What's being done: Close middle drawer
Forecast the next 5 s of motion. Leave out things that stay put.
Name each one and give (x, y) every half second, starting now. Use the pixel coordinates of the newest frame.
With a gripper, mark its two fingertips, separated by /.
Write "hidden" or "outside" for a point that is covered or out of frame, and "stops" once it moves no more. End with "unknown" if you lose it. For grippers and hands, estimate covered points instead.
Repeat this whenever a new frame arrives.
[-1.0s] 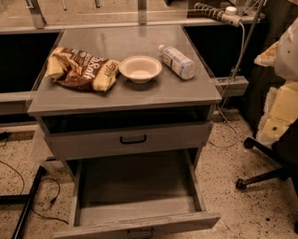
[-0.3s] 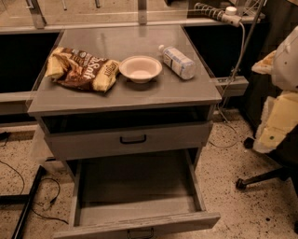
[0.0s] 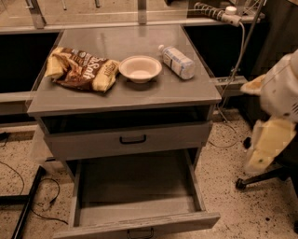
robot gripper with yellow fingers: (242, 89)/(250, 170) (226, 138)/(229, 187) (216, 164)/(217, 195) (209, 179)/(210, 198) (202, 194)/(203, 201) (195, 201)/(196, 206) (196, 200)/(197, 205) (194, 206)/(194, 211) (187, 223)/(187, 227) (180, 229)/(181, 234) (177, 224)/(177, 229)

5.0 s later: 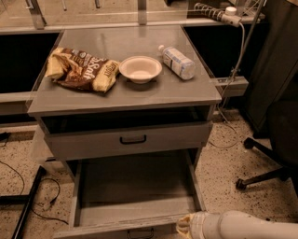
gray wooden drawer with black handle: (137, 198) (136, 194) (136, 190) (136, 190) (136, 187) (135, 181) (135, 175) (134, 168) (134, 165) stops
robot gripper with yellow fingers: (177, 224)/(177, 229) (179, 221)/(179, 226) (182, 223)/(182, 228) (180, 221)/(180, 226) (177, 210)/(175, 231) (174, 199)/(170, 233) (171, 195)/(168, 218) (167, 190)/(166, 203) (164, 179)/(163, 183) (165, 176)/(165, 180) (167, 180)/(167, 184)

